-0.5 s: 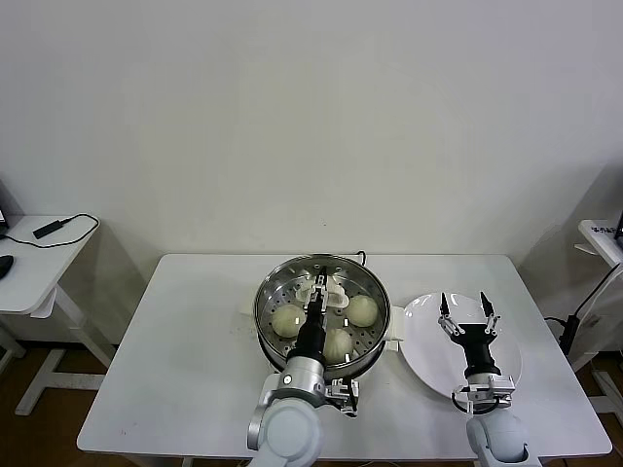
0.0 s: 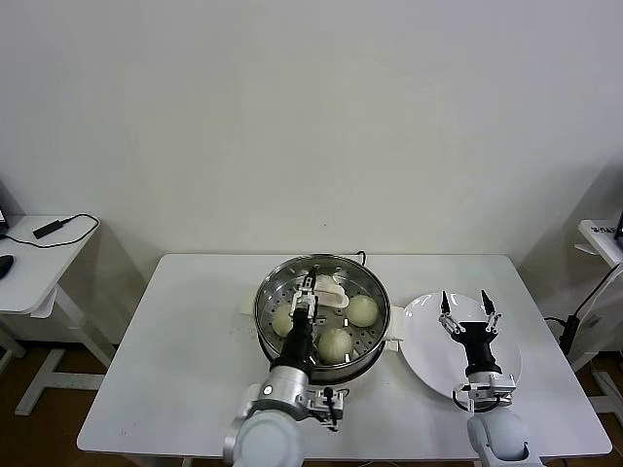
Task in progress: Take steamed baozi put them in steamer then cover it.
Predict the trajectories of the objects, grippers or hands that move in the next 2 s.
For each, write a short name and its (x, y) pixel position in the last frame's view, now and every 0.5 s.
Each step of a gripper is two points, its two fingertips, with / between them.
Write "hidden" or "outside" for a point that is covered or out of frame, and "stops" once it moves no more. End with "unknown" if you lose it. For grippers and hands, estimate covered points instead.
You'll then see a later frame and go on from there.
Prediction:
robot's left gripper: (315, 265)/(318, 294) (267, 243)/(283, 273) (220, 241)/(256, 263) (205, 254)/(246, 268) (196, 261)/(237, 273)
robot's right gripper: (485, 290)/(446, 291) (492, 292)/(453, 292) (500, 303)/(461, 301) (496, 314)/(458, 310) (496, 317)/(458, 314)

